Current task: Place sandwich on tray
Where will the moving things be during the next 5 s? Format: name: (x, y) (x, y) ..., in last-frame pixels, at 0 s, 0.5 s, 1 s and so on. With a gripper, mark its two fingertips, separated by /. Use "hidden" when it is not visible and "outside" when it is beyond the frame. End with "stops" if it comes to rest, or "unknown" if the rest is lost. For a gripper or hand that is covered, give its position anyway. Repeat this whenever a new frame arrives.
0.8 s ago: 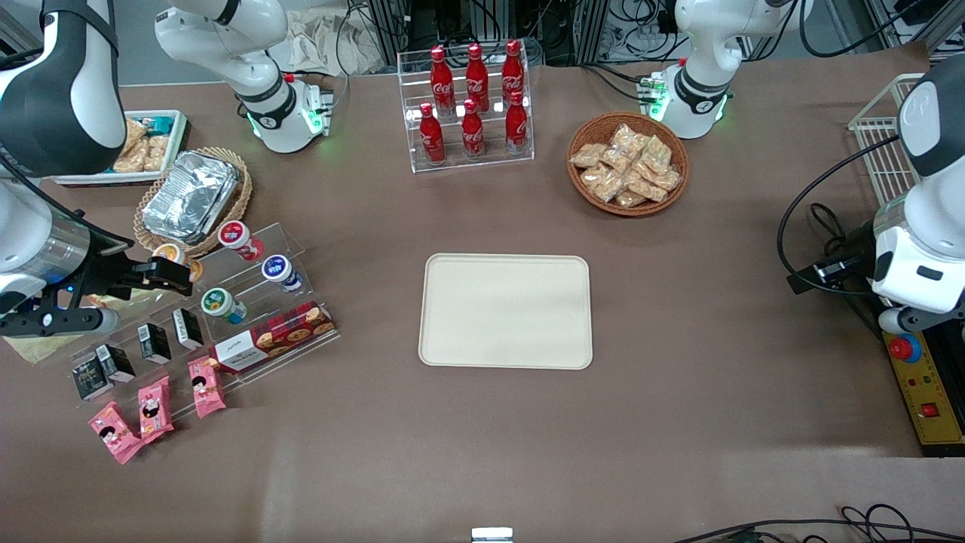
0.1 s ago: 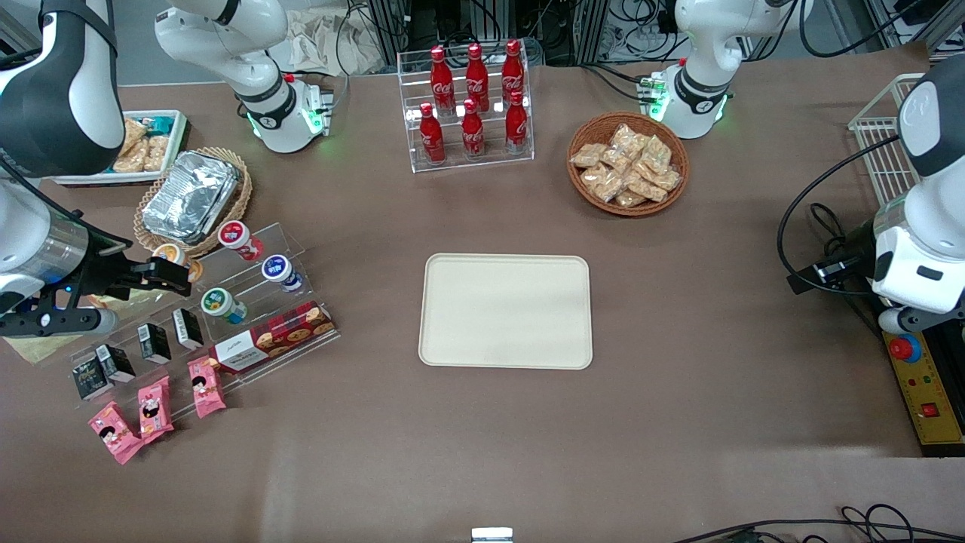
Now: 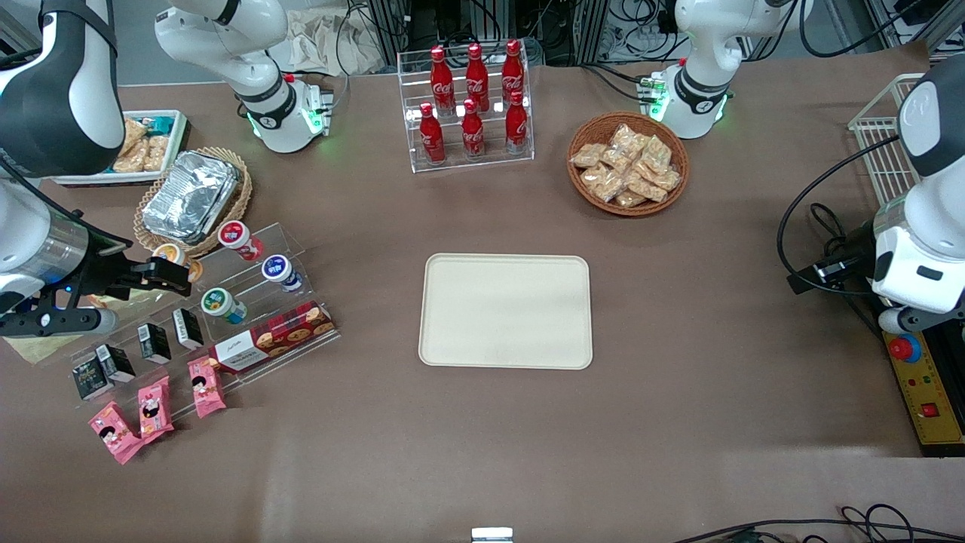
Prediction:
left gripper: (191, 288)/(188, 270) (187, 288)/(184, 270) (124, 291)/(121, 276) (63, 288)/(66, 279) (45, 303)/(53, 293) (21, 313)/(28, 302) (13, 318)/(8, 295) (32, 328)/(18, 287) (38, 337)/(25, 297) (40, 337)/(28, 305) (40, 337)/(28, 313)

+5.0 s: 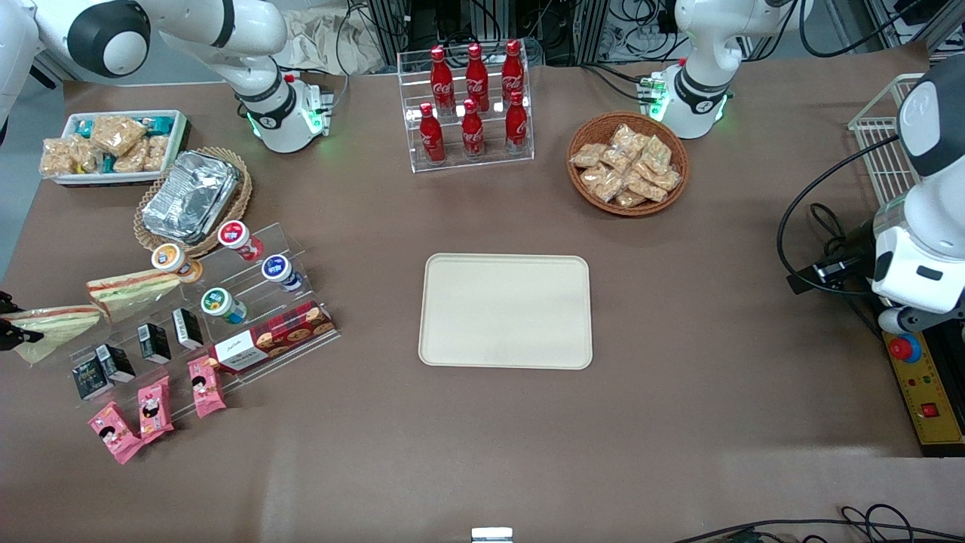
triangular sandwich: (45, 329) (20, 342) (35, 349) (85, 345) (191, 324) (338, 305) (444, 296) (489, 293) (492, 306) (491, 320) (488, 332)
left gripper: (42, 336)/(30, 312) (17, 348)/(6, 325) (31, 354)/(23, 334) (82, 348)/(75, 330) (191, 325)/(187, 304) (337, 307)/(339, 285) (442, 301)/(448, 282) (490, 302)/(496, 284) (494, 314)/(500, 296) (490, 325)/(498, 306) (484, 333)/(493, 312)

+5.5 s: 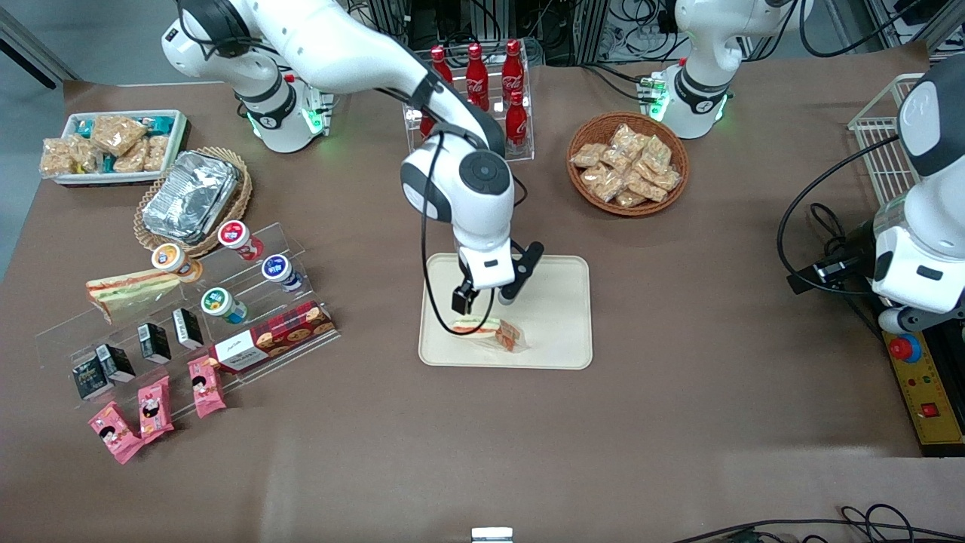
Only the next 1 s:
left gripper: (463, 314)/(473, 293) (406, 309)/(417, 290) (372, 306)/(384, 288)

